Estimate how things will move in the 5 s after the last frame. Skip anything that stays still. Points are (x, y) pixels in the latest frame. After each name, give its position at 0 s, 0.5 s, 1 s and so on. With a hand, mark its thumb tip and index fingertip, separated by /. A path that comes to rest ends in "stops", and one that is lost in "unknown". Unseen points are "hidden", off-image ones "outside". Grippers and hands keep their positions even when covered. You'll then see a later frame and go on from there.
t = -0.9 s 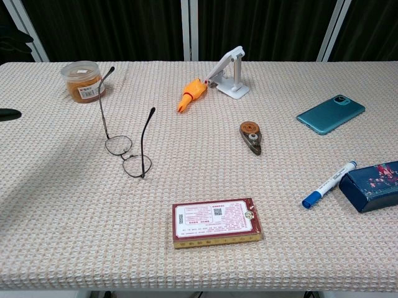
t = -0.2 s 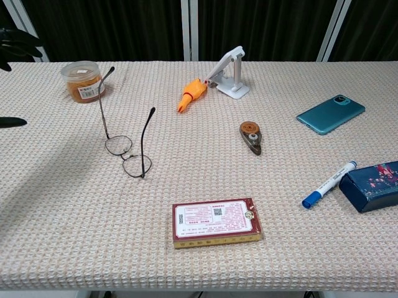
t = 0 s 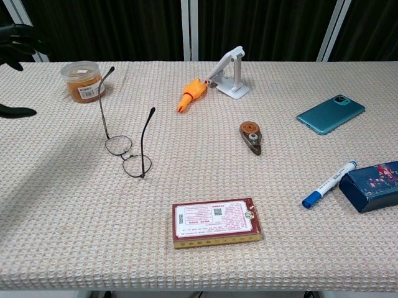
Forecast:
black wire-frame eyeglasses: (127, 139) (127, 139) (127, 139) (128, 142) (129, 145) (130, 145) (130, 145) (130, 146) (128, 152) stops
left robot hand: (36, 112)/(50, 39) (32, 3)/(71, 26) (81, 25)/(123, 52) (98, 60)/(137, 72) (103, 73)/(140, 70) (93, 38)/(124, 15) (61, 102)/(96, 74) (79, 147)/(116, 117) (85, 171)/(123, 142) (86, 163)/(124, 134) (65, 124)/(107, 92)

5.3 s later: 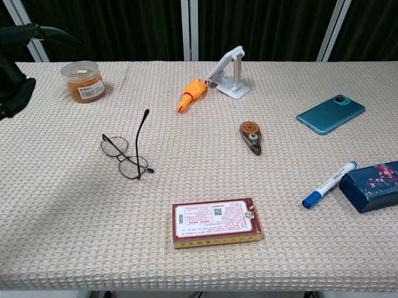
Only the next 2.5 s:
left robot hand: (33, 80)/(81, 43) (91, 172)/(147, 144) (118, 188)/(163, 163) (101, 166)/(139, 142) (93, 171)/(128, 150) (70, 129)/(99, 88)

